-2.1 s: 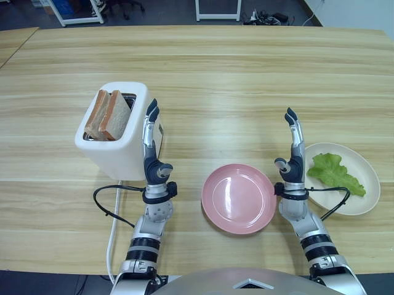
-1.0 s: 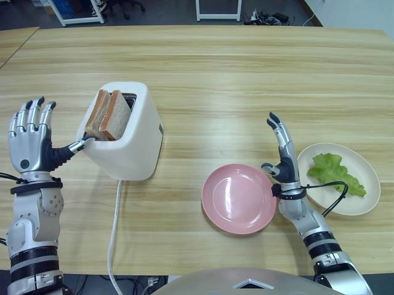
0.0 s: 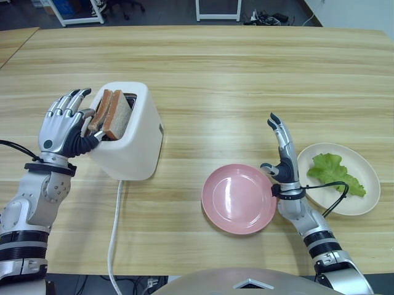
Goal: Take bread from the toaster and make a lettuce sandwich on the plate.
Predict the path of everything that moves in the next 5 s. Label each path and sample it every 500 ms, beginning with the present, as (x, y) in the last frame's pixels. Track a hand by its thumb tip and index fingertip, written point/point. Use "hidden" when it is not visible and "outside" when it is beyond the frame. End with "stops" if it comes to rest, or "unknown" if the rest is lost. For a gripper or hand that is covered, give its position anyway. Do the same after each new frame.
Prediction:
slice of white bread: (105, 117) (163, 146) (222, 174) (238, 200) (233, 208) (233, 208) (233, 208) (233, 208) (235, 207) stops
slice of white bread: (118, 117) (118, 118) (117, 118) (117, 118) (117, 118) (117, 118) (117, 118) (117, 118) (117, 118) (119, 116) (118, 107)
green lettuce leaf: (334, 174) (334, 174) (334, 174) (334, 174) (334, 174) (310, 178) (270, 184) (230, 191) (231, 200) (232, 205) (232, 205)
pink plate: (239, 199) (239, 199) (239, 199) (234, 208) (232, 212) (232, 210) (232, 210) (232, 210) (235, 209) stops
cream plate: (338, 179) (338, 179) (337, 179) (337, 179) (337, 179) (339, 177) (342, 175) (345, 172) stops
left robot hand: (104, 132)/(94, 112) (157, 150)/(150, 134) (210, 168)/(206, 156) (224, 190)/(221, 178) (218, 205)/(218, 174) (212, 200)/(211, 155) (203, 187)/(196, 138) (193, 173)/(180, 120) (147, 154)/(123, 112) (119, 138)/(95, 109) (113, 118)/(101, 106)
right robot hand: (261, 166)/(268, 120) (280, 160)/(296, 113) (300, 155)/(323, 105) (338, 162)/(370, 131) (340, 184)/(365, 161) (309, 196)/(322, 172) (279, 199)/(283, 179) (248, 201)/(244, 186) (253, 215)/(242, 182) (255, 224)/(241, 180) (256, 220)/(245, 174)

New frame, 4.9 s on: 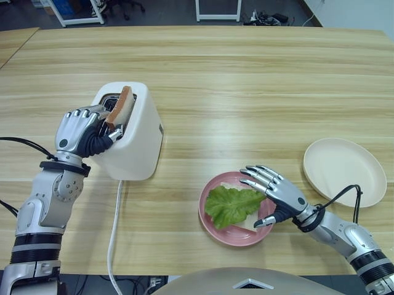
slice of white bread: (236, 207) (236, 207) (236, 207) (236, 207) (236, 207) (236, 207) (236, 209) (234, 206) (232, 193) (232, 180) (233, 170)
slice of white bread: (123, 113) (98, 84) (189, 143) (230, 196) (228, 209) (223, 202) (228, 206) (230, 206) (229, 192) (230, 179) (232, 169)
green lettuce leaf: (232, 205) (232, 205) (232, 205) (232, 205) (232, 205) (232, 206) (232, 207) (230, 203) (229, 189) (229, 176) (231, 167)
pink plate: (237, 209) (237, 209) (237, 209) (237, 209) (237, 209) (237, 209) (237, 210) (235, 206) (232, 193) (232, 181) (233, 171)
left robot hand: (121, 127)/(110, 114) (83, 81)/(67, 76) (175, 128)/(167, 116) (223, 177)/(220, 166) (230, 190)/(229, 179) (233, 184)/(237, 174) (239, 193)/(253, 178) (240, 196)/(264, 173) (240, 178)/(255, 143) (239, 163)/(244, 125) (233, 178)/(236, 151)
right robot hand: (254, 226)/(240, 180) (261, 198)/(263, 152) (272, 204)/(271, 146) (272, 218)/(255, 157) (268, 219)/(249, 160) (272, 229)/(246, 170) (279, 250)/(241, 195) (273, 256)/(235, 209) (263, 240)/(236, 198) (256, 223)/(239, 189) (250, 214)/(239, 190)

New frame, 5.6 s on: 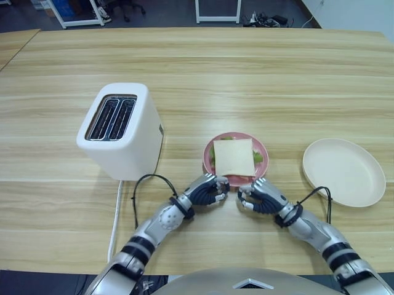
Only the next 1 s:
slice of white bread: (236, 159) (232, 144) (230, 136)
slice of white bread: (234, 157) (230, 143) (228, 135)
green lettuce leaf: (234, 156) (230, 142) (228, 133)
pink plate: (235, 160) (232, 145) (230, 136)
left robot hand: (225, 195)/(227, 182) (211, 184)/(212, 147) (203, 176)/(203, 127)
right robot hand: (242, 202)/(240, 191) (262, 188)/(256, 152) (273, 180)/(266, 128)

